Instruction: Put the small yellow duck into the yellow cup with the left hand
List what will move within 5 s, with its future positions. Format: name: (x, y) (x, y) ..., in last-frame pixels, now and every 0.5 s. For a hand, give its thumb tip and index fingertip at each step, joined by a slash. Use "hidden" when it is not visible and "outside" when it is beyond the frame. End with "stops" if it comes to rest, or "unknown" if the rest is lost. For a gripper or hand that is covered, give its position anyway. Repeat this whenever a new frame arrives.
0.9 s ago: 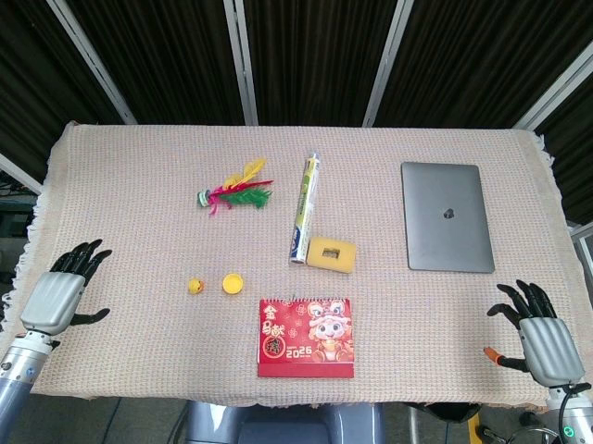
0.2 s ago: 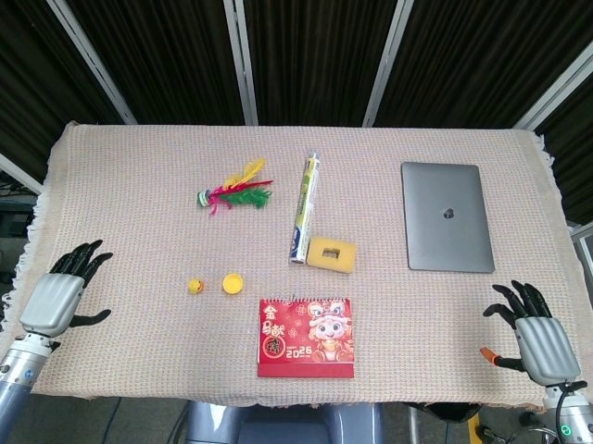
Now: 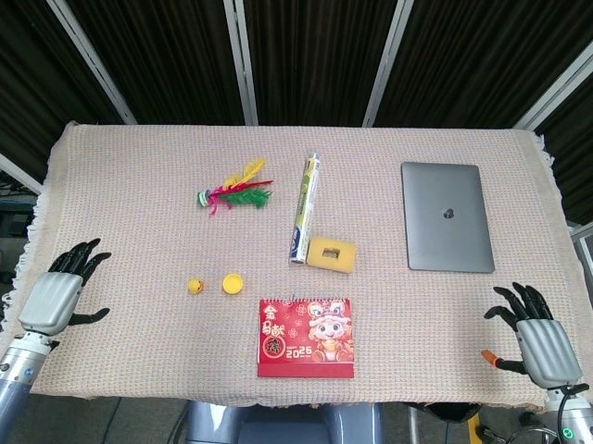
left hand: (109, 309)/(111, 253) (132, 301)/(143, 256) (159, 299)/(169, 262) (180, 303)/(186, 272) (184, 306)/(187, 282) (186, 301)/(188, 279) (189, 297)/(190, 281) stops

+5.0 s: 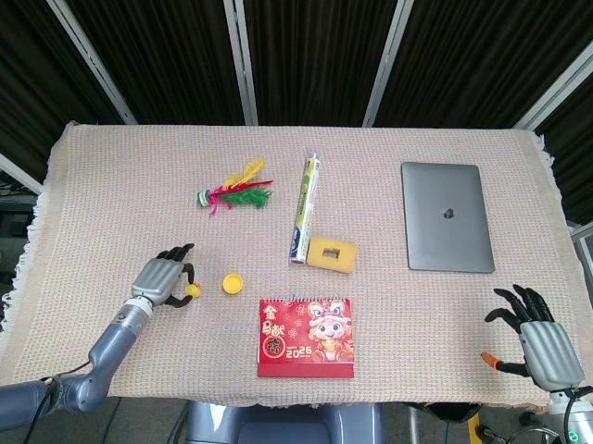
small yellow duck: (193, 290) (189, 277) (208, 269) (221, 272) (228, 280) (229, 284) (227, 286) (230, 284) stops
left hand: (192, 296)/(191, 283) (186, 284)/(187, 270) (205, 275)/(205, 262) (219, 279)/(219, 265) (226, 286)/(226, 272) (228, 292)/(229, 277) (225, 293)/(225, 279) (227, 290)/(228, 277) (226, 289)/(229, 274) (224, 294)/(233, 262) (183, 300)/(189, 261)

